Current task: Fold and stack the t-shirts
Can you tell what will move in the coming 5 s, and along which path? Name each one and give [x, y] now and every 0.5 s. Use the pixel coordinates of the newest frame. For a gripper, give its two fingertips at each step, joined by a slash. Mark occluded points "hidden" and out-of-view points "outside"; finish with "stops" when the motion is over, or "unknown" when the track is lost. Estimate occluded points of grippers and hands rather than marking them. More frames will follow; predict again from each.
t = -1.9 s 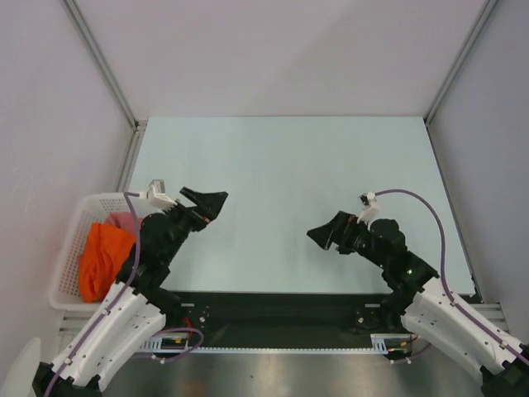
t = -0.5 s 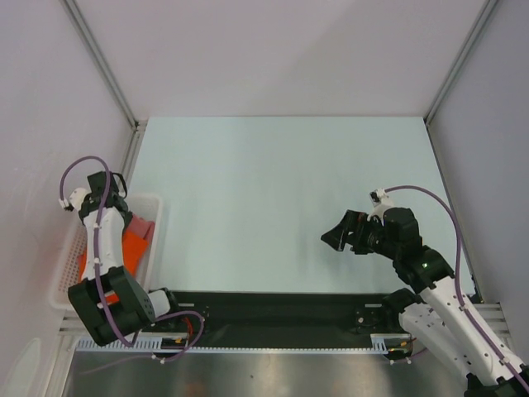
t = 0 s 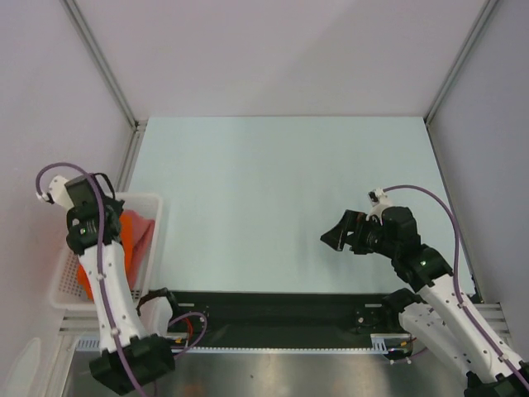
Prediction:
orange t-shirt: [105, 252] [189, 153] [307, 244] [309, 245] [309, 245] [305, 238] [278, 210] [228, 181] [271, 219] [290, 237] [290, 236]
robot's left gripper: [110, 207]/[110, 207] [171, 120]/[171, 120] [259, 204]/[266, 204] [255, 205]/[269, 205] [263, 233]/[275, 231] [269, 230]/[270, 229] [243, 157]/[243, 157] [261, 156]/[261, 156] [279, 212]/[297, 219] [237, 212]/[252, 212] [228, 234]/[245, 233]
robot's right gripper: [322, 238]/[342, 240] [321, 231]/[342, 233] [325, 226]/[349, 230] [303, 194]/[321, 197] [276, 203]/[289, 204] [281, 208]/[282, 208] [247, 141]/[247, 141] [286, 136]/[286, 136] [364, 210]/[369, 213] [313, 212]/[327, 214] [295, 220]/[310, 219]

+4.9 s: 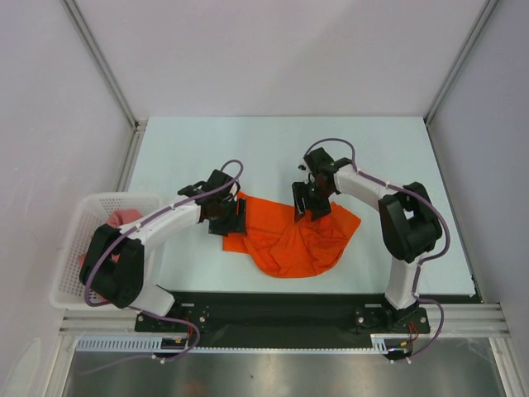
orange t-shirt: [290, 237] [290, 235] [287, 237] [297, 249] [298, 251] [296, 247] [287, 227] [299, 225] [313, 231] stops
robot's left gripper: [228, 234]/[245, 234] [214, 226]/[230, 223] [211, 220]/[228, 216] [214, 206]/[234, 202] [224, 205]/[232, 204] [225, 201]/[225, 201] [193, 178]/[193, 178] [174, 186]/[183, 183] [200, 184]/[219, 179] [215, 234]/[225, 230] [217, 244]/[226, 238]
robot's right gripper: [296, 221]/[311, 220] [299, 219]/[299, 219] [297, 262]/[297, 262] [329, 233]/[348, 242] [321, 201]/[335, 205] [330, 211]/[330, 211] [359, 186]/[359, 186] [388, 171]/[388, 171] [386, 168]/[391, 171] [359, 190]/[375, 195] [353, 209]/[369, 213]

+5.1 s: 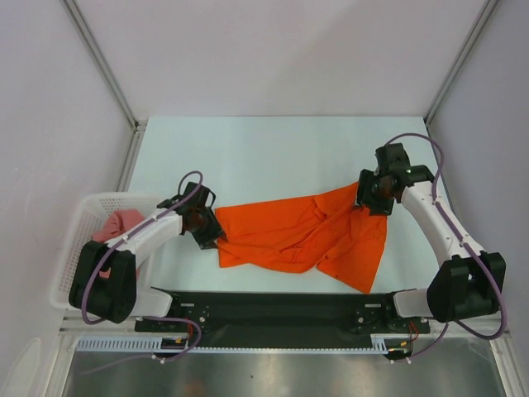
orange t-shirt: [316, 232] [316, 232] [316, 232] [319, 229] [321, 228] [322, 228] [307, 220] [303, 218] stops
robot's left gripper: [218, 245]/[226, 240] [216, 247]/[225, 241] [217, 249]/[223, 245] [215, 233]/[215, 233] [205, 206]/[205, 206] [205, 220]/[205, 220] [192, 192]/[192, 192] [193, 193]/[193, 193] [195, 193]/[195, 193] stops
robot's right gripper: [353, 208]/[369, 213] [356, 211]/[372, 216] [356, 213]/[372, 217] [360, 223]/[375, 229] [354, 239]/[366, 244] [348, 234]/[359, 239] [331, 215]/[342, 219] [352, 240]/[365, 246] [351, 259]/[359, 263] [350, 264]/[355, 267] [349, 265]/[350, 265]

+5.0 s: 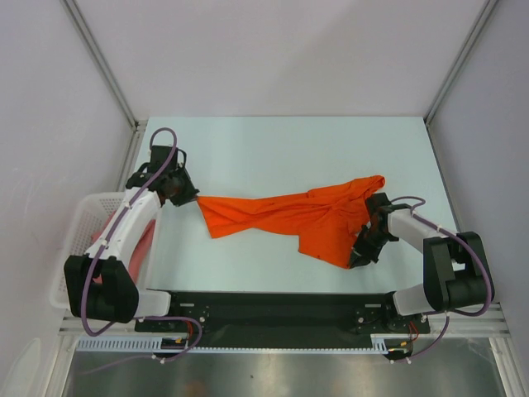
orange t-shirt: [303, 218] [303, 215] [305, 151] [304, 56] [295, 137] [292, 177] [295, 157] [291, 137] [297, 186] [304, 220] [307, 204]
robot's left gripper: [196, 197]/[196, 197] [195, 198]/[195, 198] [206, 104]/[206, 104] [173, 10]/[173, 10] [187, 141]/[187, 141] [181, 207]/[181, 207] [172, 137]/[172, 137] [120, 44]/[120, 44] [71, 55]/[71, 55] [211, 127]/[211, 127] [225, 133]/[225, 133]
robot's right gripper: [349, 265]/[351, 266] [355, 244]/[355, 244] [399, 85]/[399, 85] [453, 12]/[453, 12] [386, 157]/[386, 157] [397, 235]/[397, 235] [419, 151]/[419, 151] [483, 73]/[483, 73] outside [421, 127]/[421, 127] [398, 141]/[398, 141]

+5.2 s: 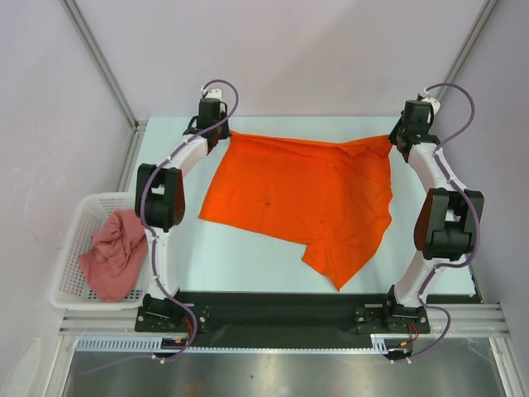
orange t-shirt: [308, 196] [306, 203] stops
robot's left gripper: [225, 130]/[225, 130] [226, 144]/[226, 144] [223, 154]/[223, 154] [225, 160]/[225, 160] [224, 161]/[224, 161] [218, 163]/[227, 160] [240, 149]/[246, 145] [242, 153]/[246, 148] [241, 153]/[245, 148] [220, 152]/[230, 146] [209, 206]/[218, 201]
robot's right gripper: [398, 138]/[398, 138] [396, 170]/[396, 170] [393, 189]/[393, 189] [393, 194]/[393, 194] [395, 199]/[395, 199] [393, 182]/[406, 193] [381, 170]/[391, 180] [384, 176]/[386, 178] [396, 188]/[396, 188] [402, 171]/[415, 184] [352, 215]/[370, 223]

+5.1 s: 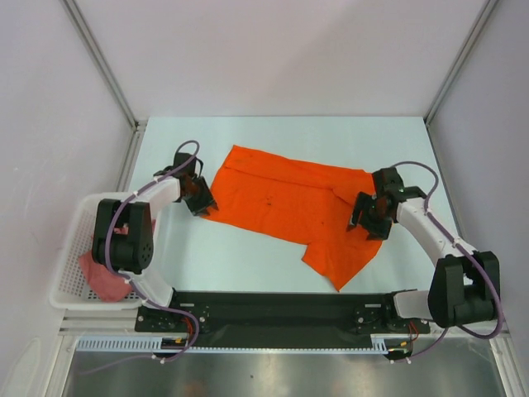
robot's left gripper: [209, 213]/[217, 208] [231, 205]/[238, 202] [233, 202]/[240, 198] [231, 203]/[238, 200] [232, 206]/[239, 203] [231, 207]/[238, 204] [231, 208]/[238, 205] [231, 209]/[238, 206] stops
robot's right gripper: [349, 229]/[367, 237] [347, 201]/[350, 202] [345, 200]/[347, 201] [355, 161]/[360, 163] [346, 204]/[349, 204] [348, 187]/[352, 188] [346, 181]/[354, 183] [346, 193]/[349, 194] [343, 187]/[347, 188] [343, 194]/[343, 194] [340, 203]/[340, 203]

